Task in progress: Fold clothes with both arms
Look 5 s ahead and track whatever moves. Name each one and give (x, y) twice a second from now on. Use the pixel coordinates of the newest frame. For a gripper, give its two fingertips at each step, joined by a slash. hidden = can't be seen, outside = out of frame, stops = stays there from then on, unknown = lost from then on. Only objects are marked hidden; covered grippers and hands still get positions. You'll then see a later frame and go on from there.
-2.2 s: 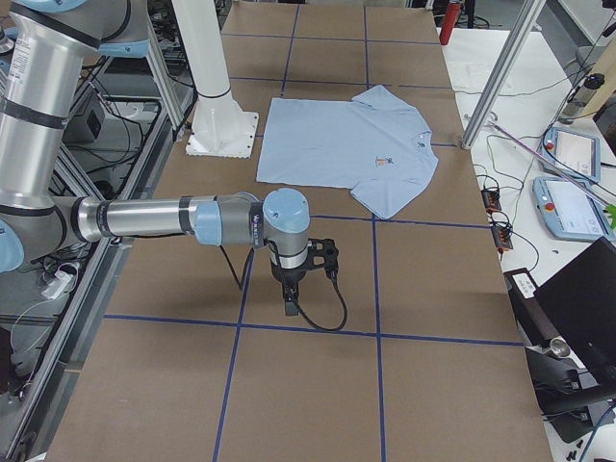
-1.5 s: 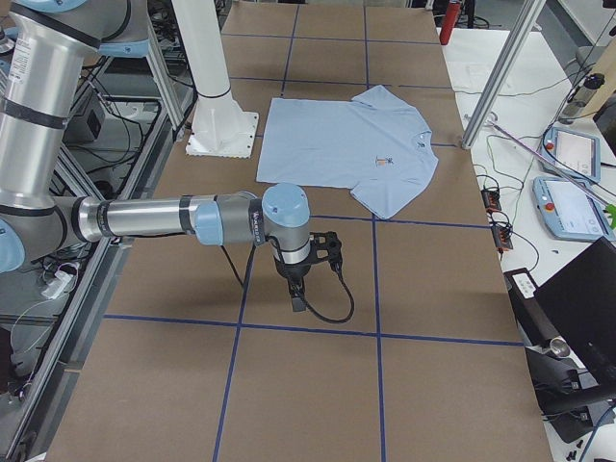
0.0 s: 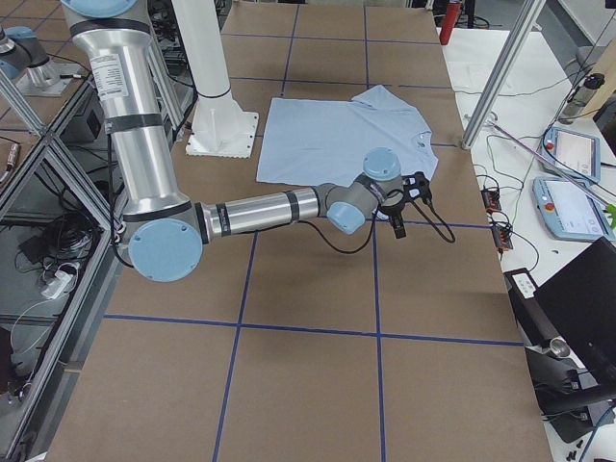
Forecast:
robot's left gripper: outside outside outside outside outside outside outside outside outside (381, 25)/(376, 32) (378, 63)/(376, 70)
robot's right gripper: (391, 210)/(400, 235) (388, 205)/(392, 222) (385, 209)/(387, 222) (385, 211)/(386, 216) (389, 204)/(389, 204) (393, 173)/(393, 173) (389, 155)/(389, 155) (391, 145)/(392, 151) (404, 131)/(407, 148) (425, 152)/(433, 173) (429, 179)/(440, 202)

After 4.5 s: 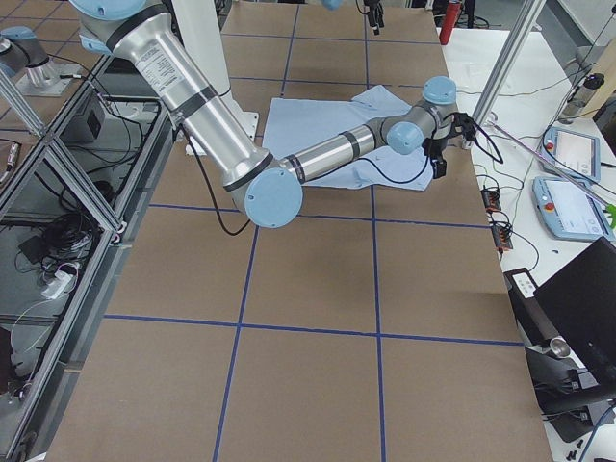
robot's left gripper: (381, 28)/(376, 35) (377, 66)/(376, 73) (381, 80)/(381, 87) (382, 82)/(382, 88) (380, 85)/(380, 91) (378, 87)/(378, 92) (381, 89)/(381, 89) (377, 99)/(377, 99) (378, 116)/(378, 116) (379, 115)/(379, 122) (373, 103)/(372, 114)
robot's right gripper: (426, 155)/(435, 176) (428, 180)/(440, 203) (425, 183)/(436, 206) (424, 183)/(435, 206) (423, 183)/(434, 207) (422, 184)/(434, 207) (421, 184)/(433, 208) (420, 185)/(431, 208) (418, 184)/(429, 207) (416, 183)/(427, 205) (404, 174)/(413, 196)

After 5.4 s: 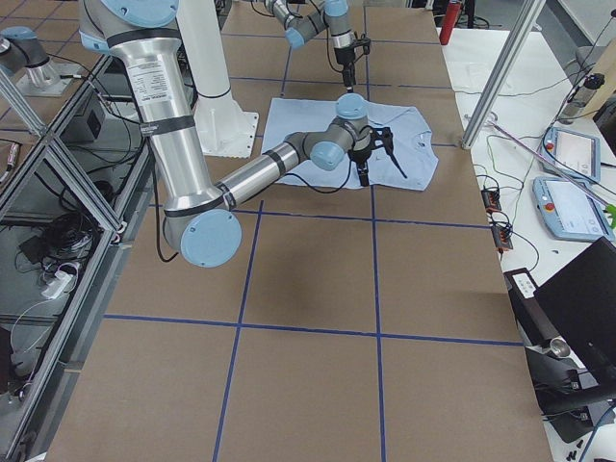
robot's left gripper: (355, 87)/(352, 96) (320, 81)/(318, 88) (287, 83)/(288, 90) (271, 93)/(272, 100) (271, 96)/(272, 102) (273, 97)/(274, 103) stops
robot's right gripper: (364, 164)/(368, 185) (312, 157)/(309, 178) (284, 149)/(275, 169) (274, 146)/(265, 166) (274, 147)/(265, 167) (274, 147)/(265, 167) (274, 148)/(265, 168) (274, 148)/(265, 168) (274, 149)/(265, 169) (274, 150)/(265, 170) (273, 155)/(263, 174)

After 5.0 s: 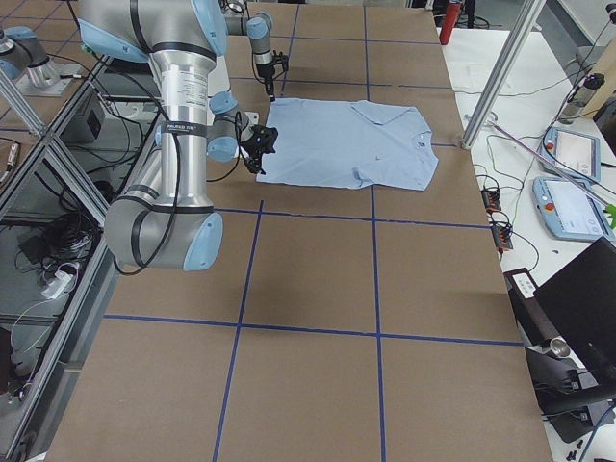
light blue T-shirt: (346, 144) (346, 144) (346, 144) (346, 144) (346, 144) (340, 140) (334, 136) (345, 137) (356, 138) (364, 138) (367, 139)
robot's left gripper: (273, 102)/(273, 102) (276, 101)/(276, 101) (278, 99)/(278, 99) (279, 99)/(279, 99) (279, 98)/(279, 98) (278, 96)/(278, 96) (265, 73)/(265, 74) (279, 58)/(279, 58) (325, 56)/(325, 56) (359, 63)/(359, 63) (382, 77)/(382, 77)
robot's right gripper: (273, 154)/(264, 174) (265, 165)/(255, 183) (262, 172)/(252, 188) (261, 173)/(253, 186) (260, 178)/(257, 183) (261, 175)/(261, 176) (253, 153)/(253, 153) (280, 138)/(279, 138) (331, 128)/(331, 129) (364, 131)/(364, 131) (391, 142)/(391, 143)

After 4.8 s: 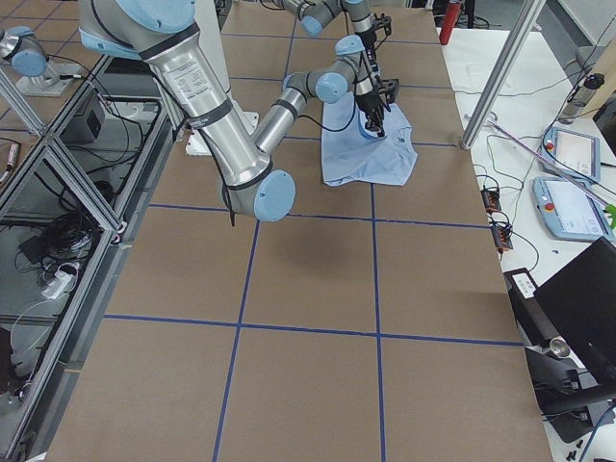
robot's left gripper: (375, 71)/(375, 71) (390, 86)/(390, 86) (394, 93)/(394, 93) (395, 93)/(395, 93) (395, 91)/(394, 95) (378, 76)/(375, 87) (346, 86)/(344, 95) (338, 96)/(337, 101) (335, 97)/(335, 101) (330, 100)/(330, 104) (330, 100)/(330, 100)
robot's right gripper: (381, 136)/(381, 137) (399, 158)/(399, 158) (402, 167)/(402, 167) (406, 169)/(406, 169) (406, 165)/(404, 173) (404, 152)/(403, 169) stops

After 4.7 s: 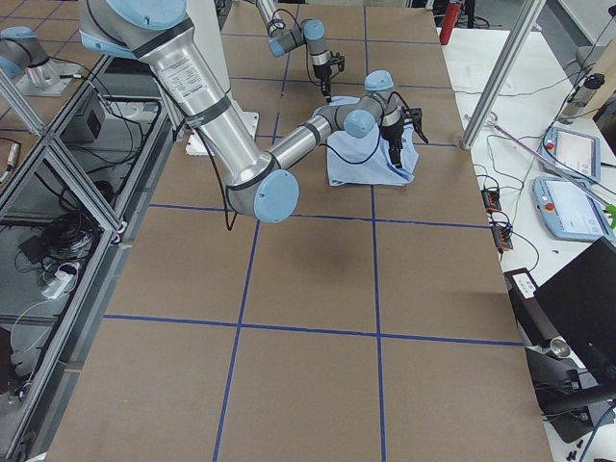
light blue T-shirt: (372, 142) (380, 133) (388, 124) (396, 116) stops
robot's left gripper: (330, 101)/(329, 104) (335, 95)/(335, 96) (372, 80)/(372, 80) (412, 75)/(412, 75) (417, 63)/(416, 70) (412, 54)/(409, 65) (409, 54)/(405, 65) stops
robot's right gripper: (400, 150)/(399, 167) (400, 150)/(399, 168) (399, 149)/(399, 167) (397, 145)/(396, 163) (391, 138)/(388, 156) (398, 130)/(394, 143) (394, 132)/(390, 143) (392, 138)/(389, 148) (392, 140)/(389, 149) stops

